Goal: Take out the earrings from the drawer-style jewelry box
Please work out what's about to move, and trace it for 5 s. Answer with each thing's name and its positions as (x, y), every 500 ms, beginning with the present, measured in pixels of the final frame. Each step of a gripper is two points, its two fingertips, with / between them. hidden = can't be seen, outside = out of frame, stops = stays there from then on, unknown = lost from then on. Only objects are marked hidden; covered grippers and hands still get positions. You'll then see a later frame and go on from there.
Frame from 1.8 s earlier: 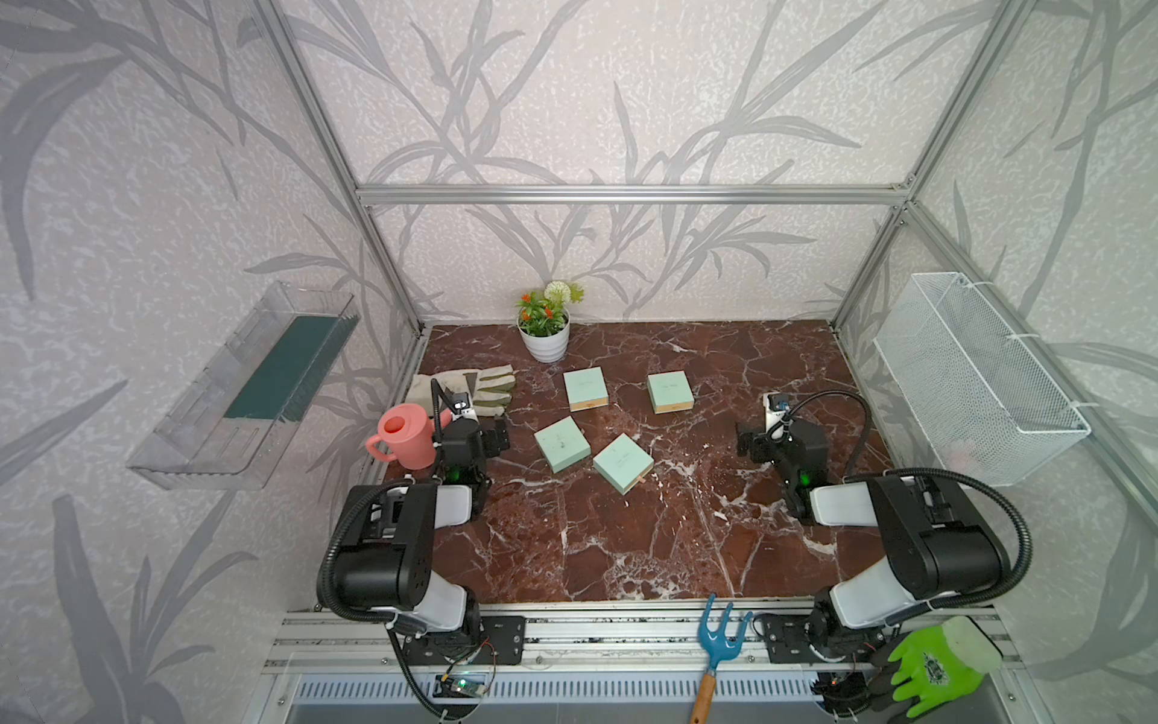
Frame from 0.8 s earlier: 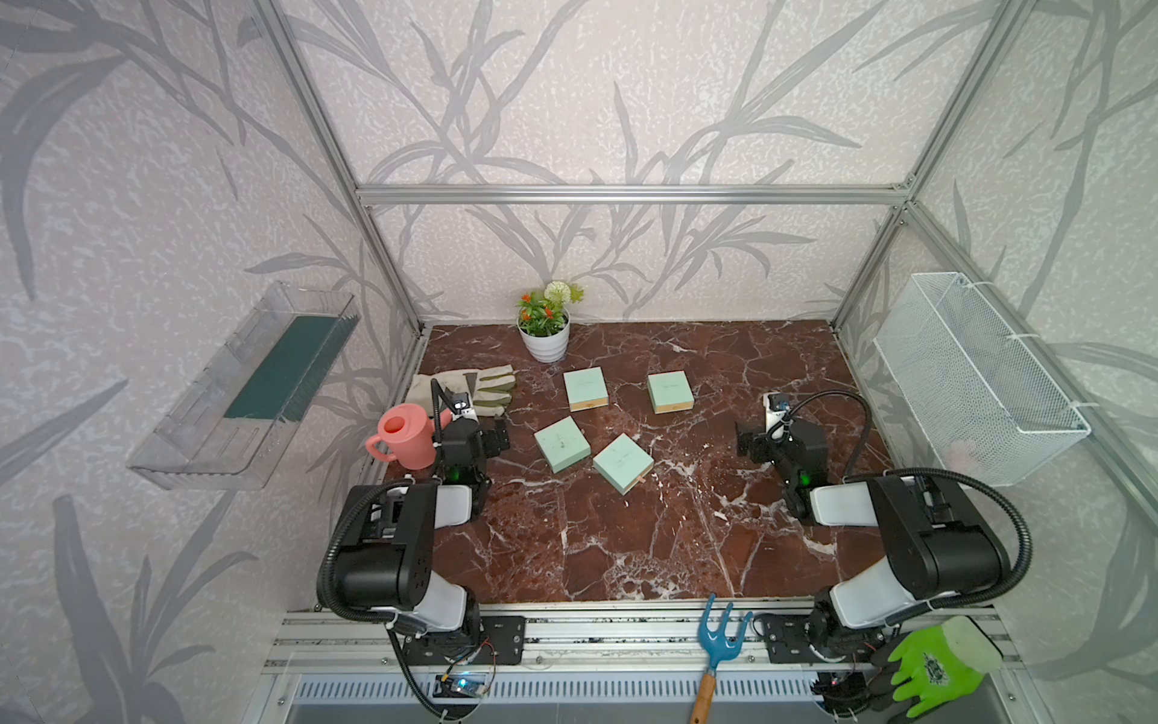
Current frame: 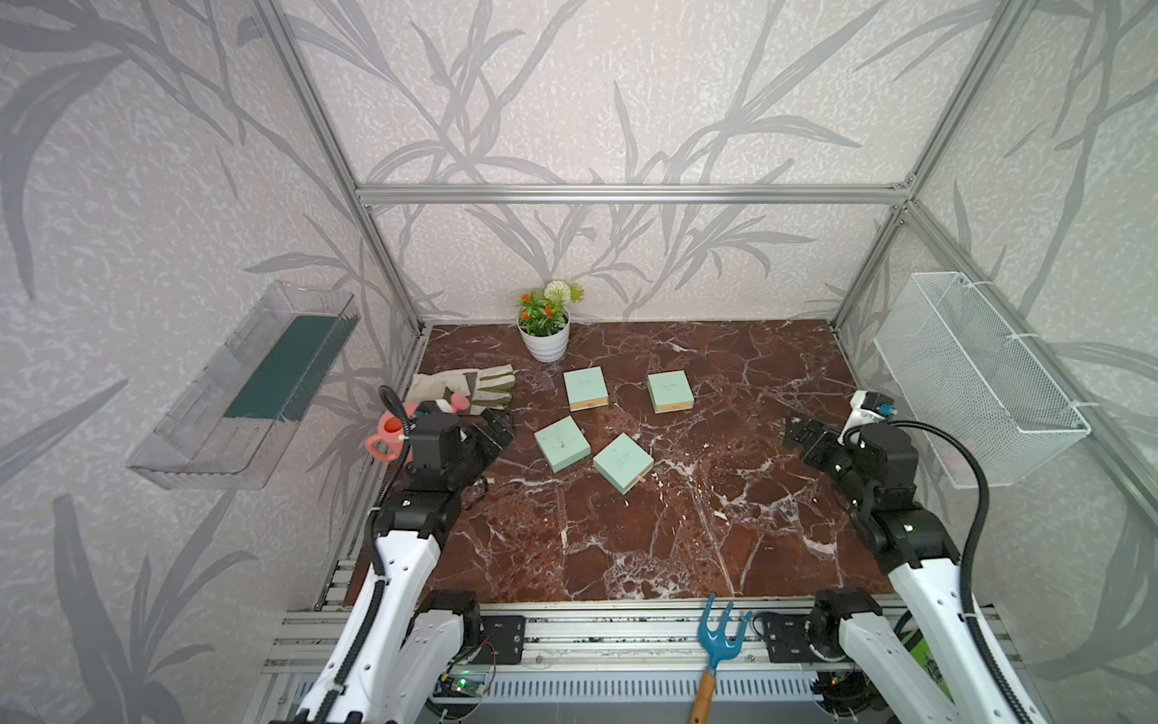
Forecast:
mint green drawer-style jewelry box: (622, 463) (622, 463) (623, 463) (629, 463) (645, 462) (661, 462) stops
robot's left gripper: (484, 446)/(512, 414) (590, 513)/(614, 499) (594, 486)/(614, 468) (606, 470)/(624, 454) (637, 469)/(655, 458) (633, 473)/(651, 460) (652, 460)/(659, 457) (671, 466)/(675, 465) stops
robot's right gripper: (788, 414)/(831, 434) (673, 449)/(705, 454) (628, 433)/(649, 438) (627, 442)/(644, 448) (661, 452)/(678, 461) (665, 434)/(682, 444) (698, 451)/(718, 458) (690, 485)/(701, 492) (681, 480)/(690, 486) (677, 478)/(682, 482) (679, 480)/(680, 480)

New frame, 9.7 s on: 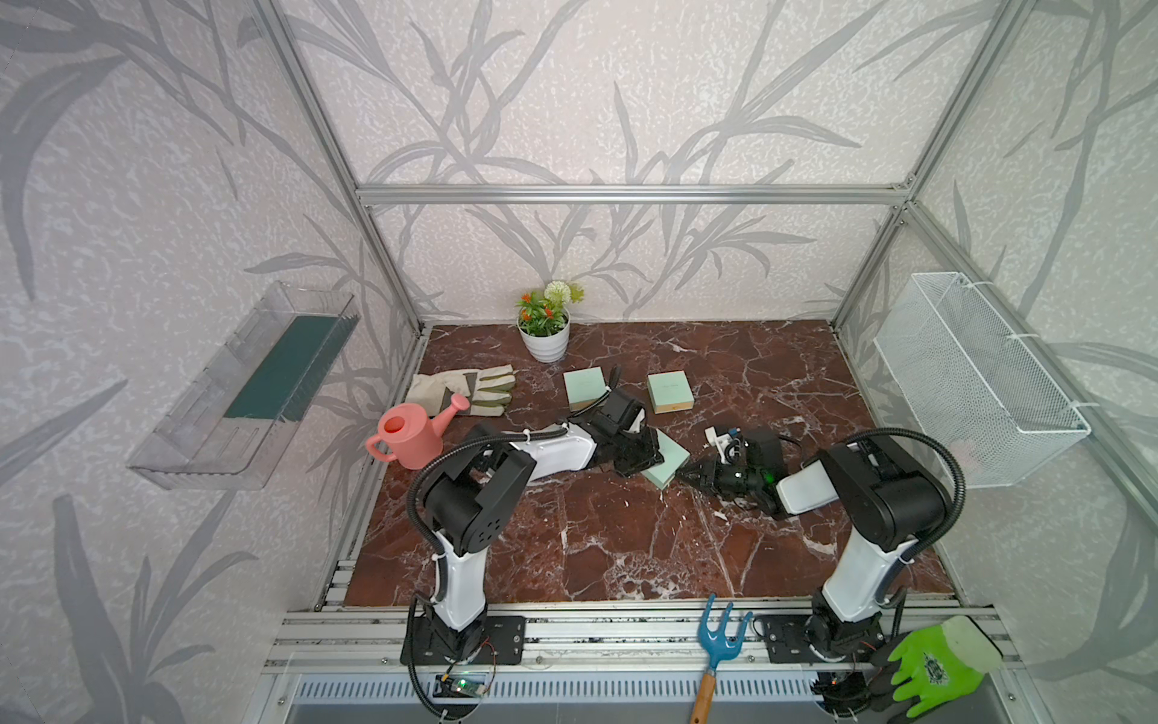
robot's left gripper: (660, 459)/(661, 459) (660, 459)/(661, 458) (660, 458)/(661, 458) (659, 457)/(659, 456) (658, 456)/(659, 456) (658, 456)/(659, 456) (658, 457)/(659, 456) (630, 421)/(657, 414) (545, 463)/(585, 458) (579, 464)/(614, 474) (575, 467)/(610, 474)
robot's right gripper: (676, 473)/(678, 476) (676, 470)/(677, 471) (680, 473)/(681, 474) (692, 481)/(693, 482) (702, 489)/(703, 490) (704, 490)/(706, 492) (710, 481)/(722, 487) (696, 460)/(722, 458) (687, 474)/(706, 470) (683, 473)/(697, 470) (686, 475)/(695, 474)

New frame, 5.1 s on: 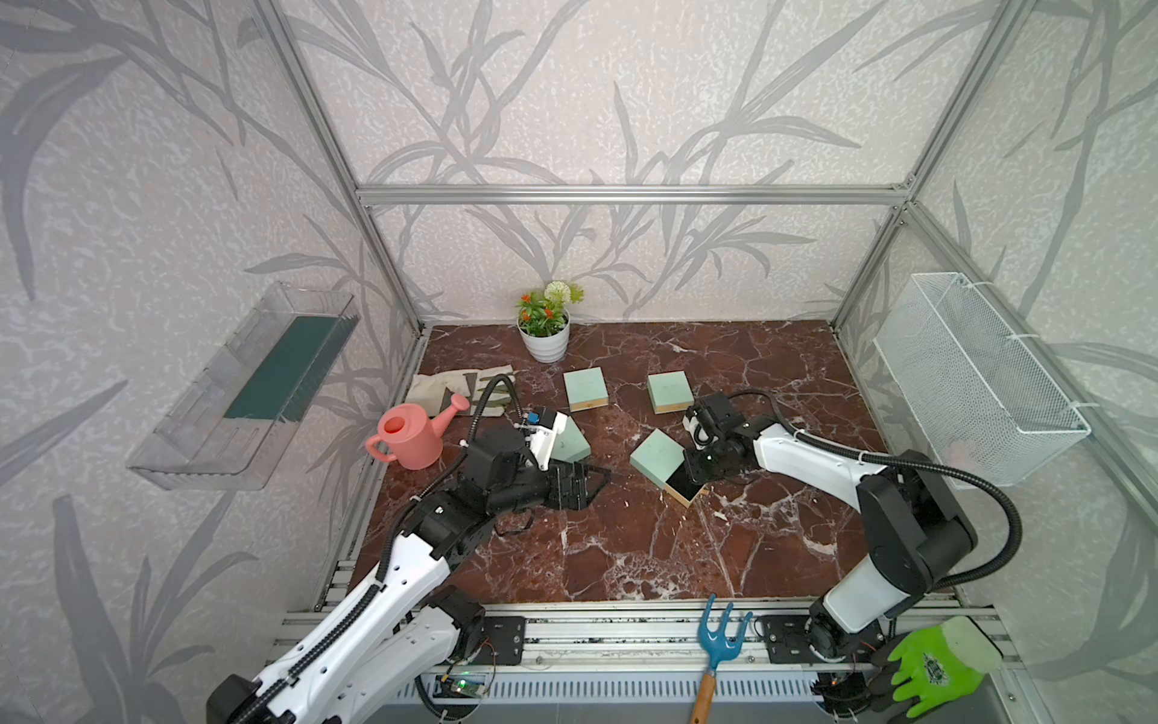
robot's right gripper: (686, 475)/(695, 473) (689, 474)/(694, 473) (689, 473)/(691, 472) (693, 459)/(695, 459) (758, 421)/(760, 422) (761, 420)/(763, 421) (756, 422)/(758, 422) (750, 420)/(762, 424) (733, 386)/(755, 389) (687, 470)/(702, 463) (677, 487)/(689, 481)

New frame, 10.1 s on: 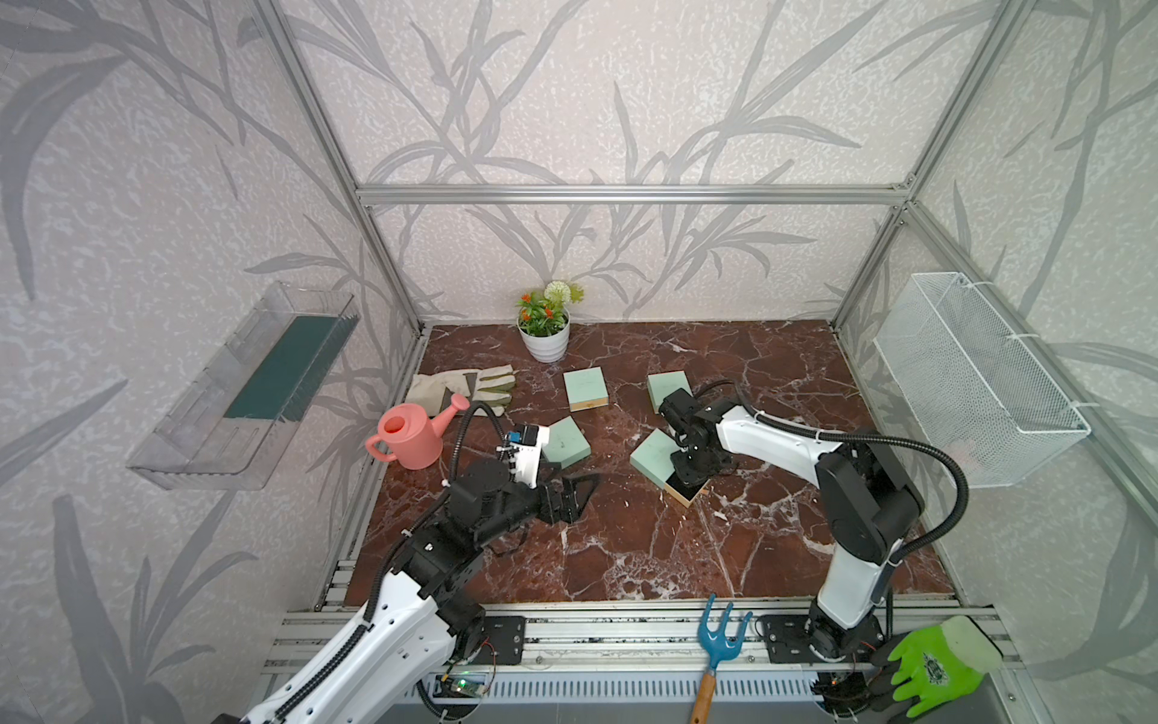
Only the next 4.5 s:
robot's right gripper: (694, 477)/(699, 475) (695, 476)/(697, 475) (693, 467)/(695, 466) (750, 420)/(753, 420) (777, 418)/(779, 419) (765, 427)/(767, 428) (762, 436)/(764, 437) (761, 439)/(763, 439) (756, 440)/(765, 442) (747, 429)/(773, 435)

